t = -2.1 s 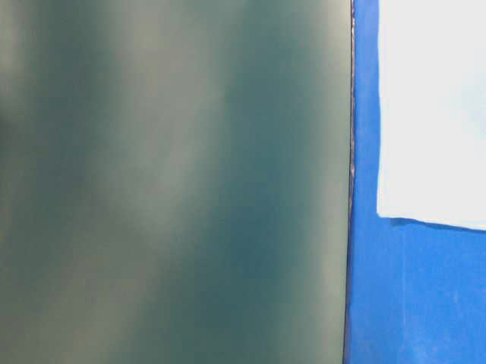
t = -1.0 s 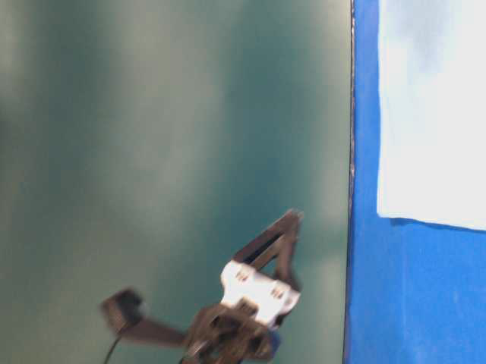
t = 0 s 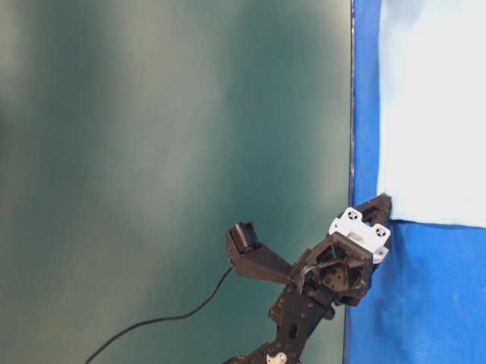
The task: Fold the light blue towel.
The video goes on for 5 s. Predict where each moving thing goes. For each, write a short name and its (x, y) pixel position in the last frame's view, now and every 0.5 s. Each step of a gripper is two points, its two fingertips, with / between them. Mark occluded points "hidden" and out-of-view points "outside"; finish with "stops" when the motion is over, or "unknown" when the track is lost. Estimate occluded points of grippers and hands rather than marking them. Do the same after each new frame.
light blue towel: (433, 112) (429, 112) (418, 111) (434, 115) (457, 115) (462, 115) stops
robot's left gripper: (378, 204)/(383, 196) (372, 198)/(373, 196) (342, 189)/(343, 187) (394, 214)/(397, 213) (478, 211)/(483, 211) outside (467, 208)/outside (371, 204)/(411, 211) (409, 193)/(451, 191) (435, 200)/(477, 194) (466, 202)/(471, 201)

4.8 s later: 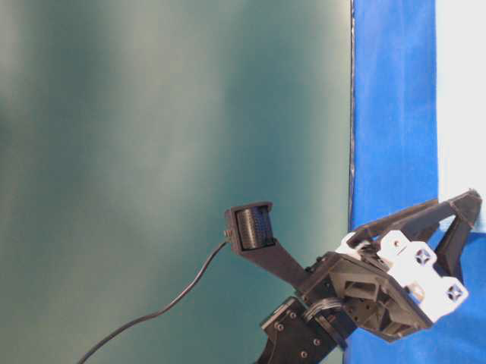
light blue towel: (462, 116) (462, 115) (422, 118) (403, 124) (382, 115) (363, 95) (356, 61) hidden (406, 17) (418, 83) (413, 110)
robot's left gripper: (447, 201)/(474, 198) (468, 203)/(473, 203) (371, 198)/(374, 197) (319, 202)/(321, 202) (314, 190)/(316, 190) (244, 101)/(246, 101) (261, 25)/(264, 23) outside outside (456, 86)/(460, 84) (464, 100)/(483, 90)
robot's right gripper: outside outside outside outside outside (257, 90)/(254, 82) (258, 102)/(254, 94) (261, 14)/(255, 7) (294, 66)/(289, 59) (314, 156)/(307, 148) (309, 171)/(303, 163)

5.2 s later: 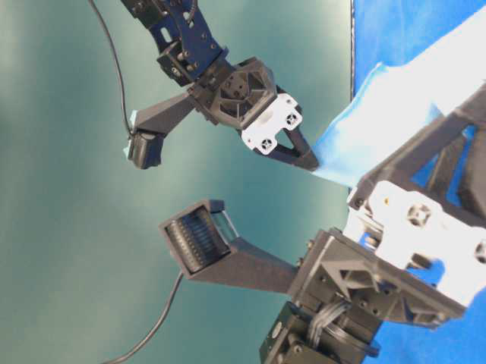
light blue towel: (410, 118) (436, 127) (436, 127) (436, 127) (436, 127) (436, 127) (436, 127) (436, 127) (434, 128) (426, 126) (415, 125)
robot's left gripper: (460, 105)/outside (405, 204)/(453, 218) (262, 313)/(261, 340) (243, 351)/outside (245, 345)/outside (280, 236)/(289, 220) (351, 204)/(368, 176) (378, 198)/(395, 170) (388, 180)/(390, 177) (366, 172)/(368, 170) (321, 176)/(322, 173)
robot's right gripper: (311, 178)/(299, 165) (298, 162)/(280, 142) (227, 72)/(222, 68) (236, 9)/(234, 21) (240, 10)/(237, 21) (312, 66)/(297, 56) (366, 90)/(347, 75) (395, 103)/(375, 87) (397, 97)/(389, 92) (370, 90)/(363, 84) (337, 89)/(331, 82)

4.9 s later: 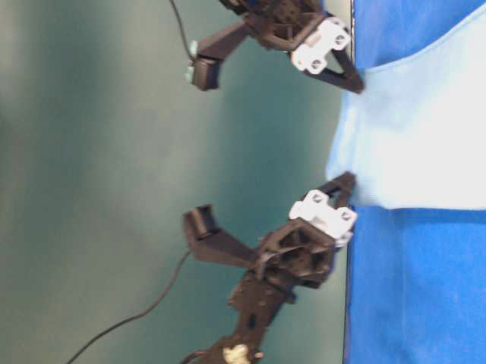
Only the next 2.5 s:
light blue towel: (418, 126) (405, 121) (417, 117) (447, 114) (453, 116) (453, 118)
robot's left gripper: (340, 176)/(342, 173) (300, 169)/(303, 167) (399, 187)/(403, 187) outside (473, 185)/outside (355, 217)/(385, 234)
robot's right gripper: (353, 92)/(346, 85) (309, 67)/(302, 61) (384, 38)/(374, 36) (471, 20)/(457, 21) outside/(451, 33) outside/(352, 9)

